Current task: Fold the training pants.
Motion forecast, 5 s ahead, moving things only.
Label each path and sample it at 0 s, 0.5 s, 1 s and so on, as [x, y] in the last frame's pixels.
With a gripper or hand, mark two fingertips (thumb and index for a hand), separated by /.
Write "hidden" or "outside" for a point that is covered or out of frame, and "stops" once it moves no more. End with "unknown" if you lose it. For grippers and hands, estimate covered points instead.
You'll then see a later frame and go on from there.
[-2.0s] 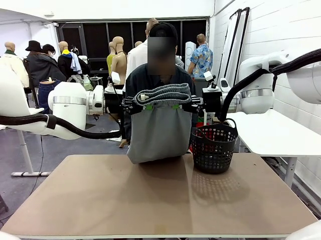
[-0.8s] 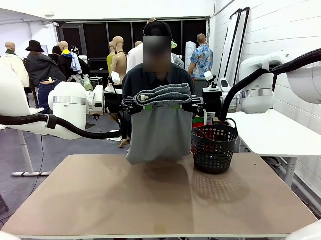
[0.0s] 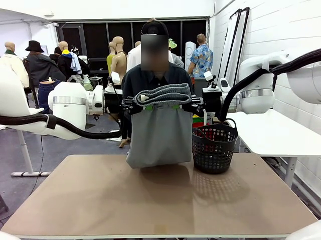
gray training pants: [160, 126] [160, 125] [160, 125] [160, 127] [160, 128] [160, 129] [160, 129] [160, 131] [160, 131] [160, 130] [160, 135]
hand on the left: outside outside [140, 95]/[138, 98] [140, 95]/[138, 98] outside [142, 93]/[140, 96] [144, 92]/[143, 95] [149, 90]/[150, 91] [147, 85]/[149, 88] [138, 80]/[142, 86] [138, 83]/[139, 91]

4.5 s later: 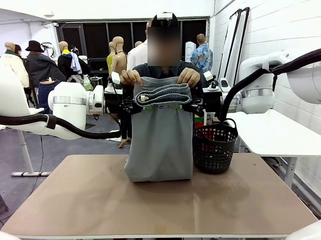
hand on the left: [138, 80]/[142, 86] [138, 83]/[139, 91] [150, 82]/[147, 89] [165, 81]/[158, 85] [167, 88]/[170, 95] [167, 83]/[165, 91] [168, 80]/[163, 88] [169, 75]/[166, 87] [168, 83]/[164, 92] stops
hand on the right: [182, 80]/[178, 84] [177, 82]/[179, 87] [177, 83]/[180, 87] [178, 83]/[182, 88] [178, 82]/[182, 91] [166, 85]/[172, 94] [164, 84]/[166, 94] [163, 83]/[166, 94] [171, 86]/[171, 95] [189, 100]/[190, 107] [207, 113]/[209, 119]

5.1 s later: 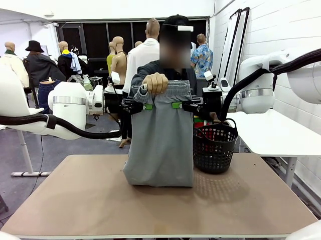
hand on the left: [168, 83]/[164, 92] [168, 83]/[164, 92] [168, 83]/[164, 92] [168, 83]/[164, 92] [168, 83]/[164, 92] [169, 83]/[164, 92] [168, 83]/[164, 92] [171, 83]/[166, 91] [174, 82]/[166, 92] [175, 83]/[167, 93] [173, 85]/[167, 94]
robot's left gripper: [152, 106]/[152, 106] [152, 106]/[152, 106] [152, 106]/[152, 106] [152, 106]/[152, 106] [152, 106]/[152, 106] [152, 106]/[152, 106] [152, 108]/[151, 104] [149, 110]/[146, 101] [146, 110]/[143, 101] [141, 109]/[137, 101] [139, 109]/[134, 101]
robot's right gripper: [173, 105]/[172, 105] [172, 105]/[172, 105] [172, 105]/[172, 105] [172, 105]/[172, 105] [172, 105]/[172, 105] [173, 105]/[173, 105] [174, 103]/[173, 106] [177, 101]/[177, 107] [180, 100]/[179, 107] [183, 99]/[180, 106] [185, 99]/[182, 106]

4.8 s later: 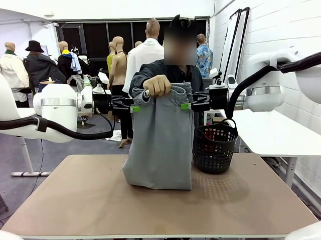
robot's left gripper: [139, 109]/[135, 101] [139, 109]/[134, 100] [139, 108]/[134, 99] [140, 107]/[134, 98] [142, 109]/[136, 100] [145, 110]/[139, 101] [148, 111]/[145, 102] [150, 111]/[147, 103] [154, 113]/[152, 105] stops
robot's right gripper: [184, 99]/[181, 106] [187, 99]/[184, 106] [188, 98]/[185, 105] [188, 98]/[185, 105] [184, 102]/[182, 108] [181, 103]/[180, 109] [179, 105]/[180, 110] [177, 106]/[180, 110] [176, 107]/[178, 112] [170, 110]/[171, 117] [169, 106]/[169, 110]

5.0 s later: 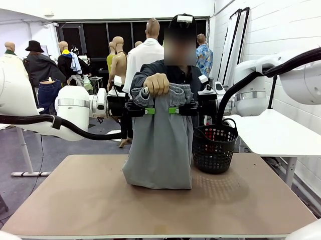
hand on the left: [171, 85]/[166, 93] [171, 86]/[166, 94] [171, 87]/[166, 95] [170, 88]/[166, 97] [170, 89]/[165, 98] [176, 87]/[166, 96] [177, 74]/[167, 73] outside outside outside outside

